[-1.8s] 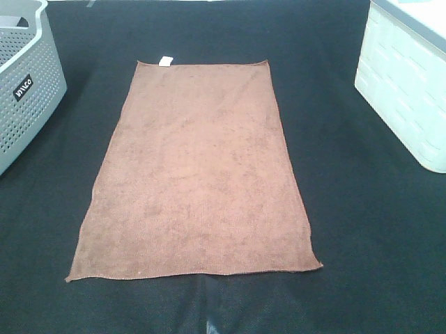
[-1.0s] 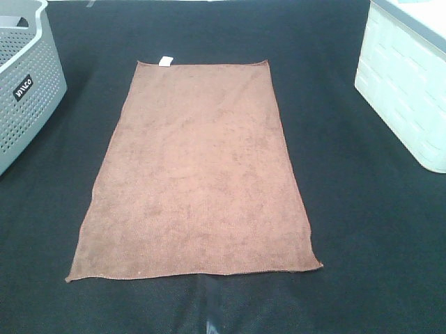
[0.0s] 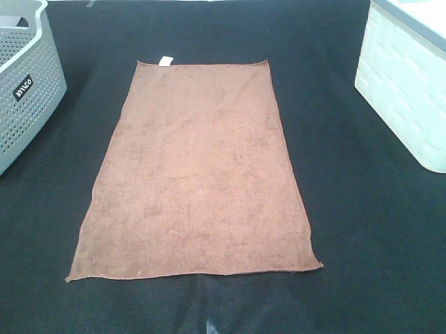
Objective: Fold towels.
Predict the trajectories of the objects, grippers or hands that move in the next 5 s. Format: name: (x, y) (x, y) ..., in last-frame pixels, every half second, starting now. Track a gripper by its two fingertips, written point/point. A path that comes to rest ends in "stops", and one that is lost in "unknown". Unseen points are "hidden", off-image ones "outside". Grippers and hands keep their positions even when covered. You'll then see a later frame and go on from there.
left gripper: outside outside outside outside outside outside (55, 212)/(7, 238) (77, 222)/(32, 248) (103, 232)/(64, 258) (113, 240)/(96, 253) (114, 250)/(110, 256)
right gripper: outside outside outside outside outside outside (359, 204)/(422, 226) (336, 215)/(391, 237) (304, 229)/(349, 249) (285, 232)/(313, 244) (285, 233)/(297, 240)

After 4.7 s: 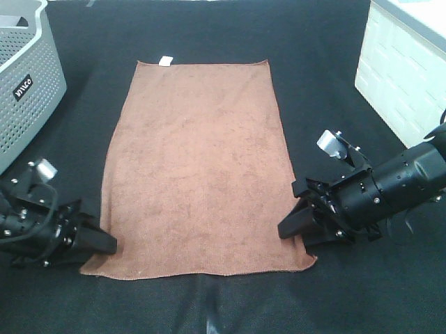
brown towel: (199, 177) (200, 177) (199, 196) (198, 216) (195, 203) (192, 157) (192, 130) (200, 116) (201, 113) (200, 117) (200, 120)
left gripper: (116, 246)/(110, 251) (114, 253)/(110, 258) (93, 281)/(89, 287) (71, 310)/(67, 317) (76, 269)/(73, 275) (94, 153)/(91, 157) (115, 83)/(112, 87) (134, 72)/(131, 76) (148, 71)/(142, 76) (157, 80)/(138, 87) (166, 89)/(134, 99)
right gripper: (279, 231)/(300, 240) (287, 234)/(296, 240) (305, 264)/(312, 271) (323, 296)/(329, 304) (318, 254)/(322, 260) (291, 138)/(295, 143) (275, 78)/(280, 82) (279, 64)/(282, 68) (280, 62)/(285, 67) (278, 74)/(296, 82) (277, 87)/(308, 98)

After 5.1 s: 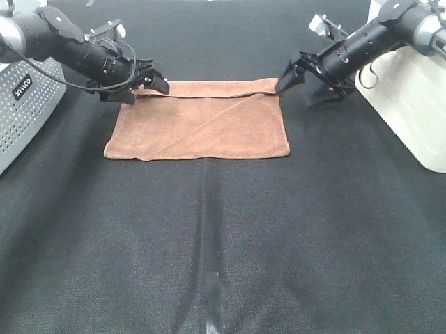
brown towel: (200, 121) (200, 121) (200, 121) (200, 121) (200, 121) (200, 121) (201, 121) (202, 123) (203, 142) (203, 153) (199, 131)
left gripper: (168, 91)/(133, 102) (164, 104)/(130, 117) (157, 109)/(121, 123) (141, 115)/(104, 131) (130, 123)/(92, 140) (137, 133)/(100, 149) (139, 141)/(124, 146) (128, 141)/(123, 142) (120, 162)/(115, 163) (116, 168)/(110, 169) (116, 116)/(110, 117)
right gripper: (277, 90)/(311, 102) (278, 87)/(311, 100) (275, 82)/(314, 94) (277, 102)/(317, 114) (279, 124)/(318, 137) (271, 131)/(307, 143) (266, 142)/(281, 145) (278, 146)/(285, 144) (292, 167)/(299, 166) (297, 172)/(303, 171) (284, 120)/(290, 118)

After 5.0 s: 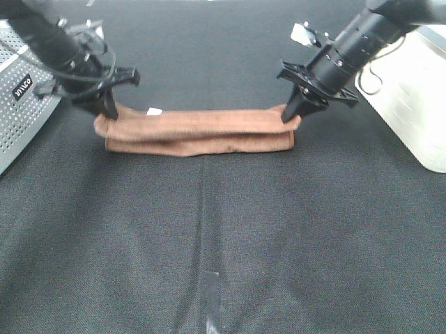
brown towel: (199, 131) (198, 131) (198, 131) (197, 131) (198, 131) (193, 130) (190, 126) (203, 124) (216, 121) (222, 122) (222, 123)
left gripper: (116, 116)/(110, 117) (122, 119)/(103, 122) (129, 121)/(97, 126) (135, 123)/(92, 131) (140, 127)/(115, 132) (126, 122)/(121, 122) (135, 105)/(129, 107) (182, 93)/(173, 99) (229, 82)/(218, 91) (231, 47)/(195, 68) (179, 12)/(141, 33)
right gripper: (284, 120)/(290, 118) (278, 118)/(293, 120) (272, 116)/(297, 121) (267, 114)/(300, 122) (267, 114)/(300, 122) (267, 114)/(300, 122) (268, 110)/(301, 119) (271, 100)/(305, 109) (273, 91)/(309, 99) (258, 73)/(291, 86) (217, 51)/(259, 73)

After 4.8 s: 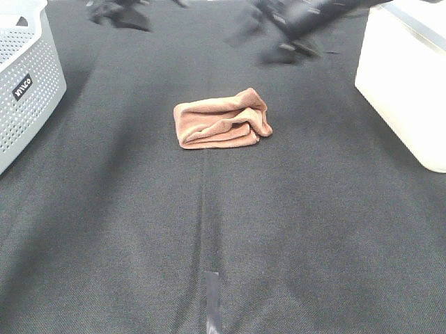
left gripper: (187, 7)/(149, 29) (167, 20)/(130, 38) (163, 22)/(125, 39) (155, 27)/(116, 40) outside outside outside outside outside outside outside
right gripper: (229, 40)/(259, 61) (198, 66)/(258, 91) (226, 102)/(261, 121) (251, 98)/(286, 113) (279, 62)/(318, 69) (327, 26)/(376, 29) (428, 75)/(445, 94) outside outside outside outside

